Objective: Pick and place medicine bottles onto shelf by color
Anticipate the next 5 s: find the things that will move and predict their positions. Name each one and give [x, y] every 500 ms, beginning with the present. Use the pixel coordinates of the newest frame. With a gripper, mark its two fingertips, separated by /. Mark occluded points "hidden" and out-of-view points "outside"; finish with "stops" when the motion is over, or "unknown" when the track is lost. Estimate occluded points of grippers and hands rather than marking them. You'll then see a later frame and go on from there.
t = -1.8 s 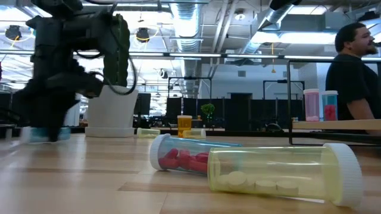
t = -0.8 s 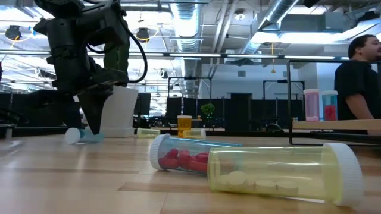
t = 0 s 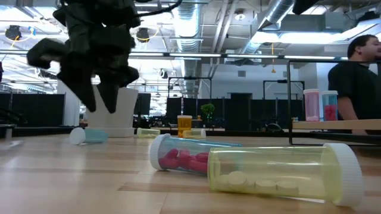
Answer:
light blue pill bottle with white cap: [89, 136] [89, 137] [89, 138] [89, 138] [90, 139] [93, 139] [104, 136] [111, 135] [111, 136] [109, 139] [130, 139]
robot's left gripper: [112, 113]/[96, 112] [104, 136]/[83, 139] [109, 132]/[91, 138] [116, 107]/[101, 106] [108, 136]/[93, 139] [107, 147]/[96, 150] [113, 144]/[100, 146] [114, 144]/[100, 146] [119, 144]/[104, 146] [121, 144]/[96, 147] [161, 87]/[144, 90]
robot's right gripper: outside/[299, 13] outside/[287, 18] outside/[283, 24] outside/[285, 22] outside/[273, 15] outside/[270, 11] stops

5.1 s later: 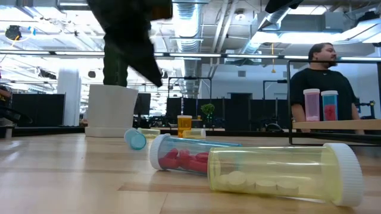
light blue pill bottle with white cap: [135, 139] [135, 139] [136, 139] [127, 140] [129, 139] [158, 113] [199, 60] [222, 17] [227, 6] hidden hidden
robot's left gripper: [162, 86]/[160, 81] [130, 120]/[157, 109] [123, 150]/[151, 142] [120, 151]/[137, 148] [120, 153]/[131, 152] [148, 133]/[153, 132] [199, 67]/[204, 60] [222, 33]/[226, 23] [229, 17]/[233, 7] outside outside
robot's right gripper: outside/[270, 11] outside/[270, 10] outside/[265, 5] outside/[265, 4] outside/[265, 4] outside/[265, 4] outside/[265, 4] outside outside outside outside

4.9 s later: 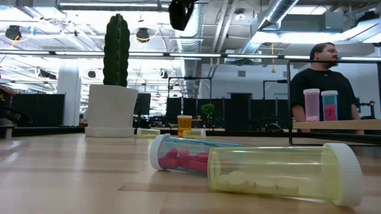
robot's left gripper: outside outside outside outside outside [235, 3]/outside [235, 16]/outside stops
robot's right gripper: outside outside outside outside/[306, 9] outside/[368, 30] outside outside outside outside outside outside

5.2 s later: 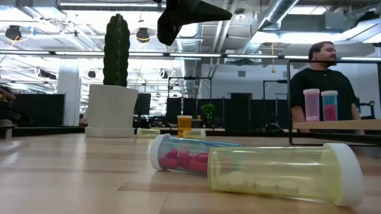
robot's left gripper: [232, 16]/outside [233, 15]/outside [232, 16]/outside [231, 17]/outside [228, 24]/outside [228, 25]/outside [226, 27]/[239, 2] stops

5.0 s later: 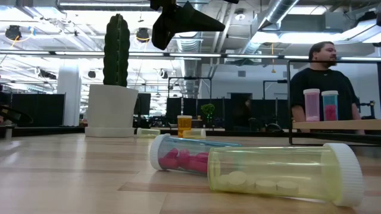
robot's left gripper: [225, 28]/[238, 4] [225, 28]/[238, 4] [225, 29]/[237, 6] [225, 29]/[237, 6] [225, 30]/[237, 6] [225, 30]/[237, 6] [225, 30]/[237, 7] [224, 31]/[237, 8] [224, 34]/[237, 13] [226, 32]/[238, 10] [227, 34]/[239, 14]

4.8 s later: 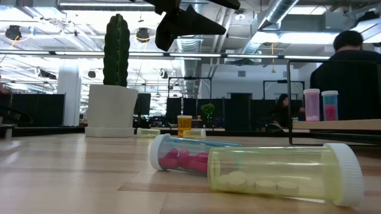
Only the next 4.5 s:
robot's left gripper: [226, 32]/[239, 10] [233, 18]/outside [167, 40]/outside [172, 35]/outside [207, 37]/outside [243, 136]/[236, 129] [244, 134]/[242, 134] [243, 127]/[248, 121] [238, 124]/[239, 118] [243, 145]/[246, 157]

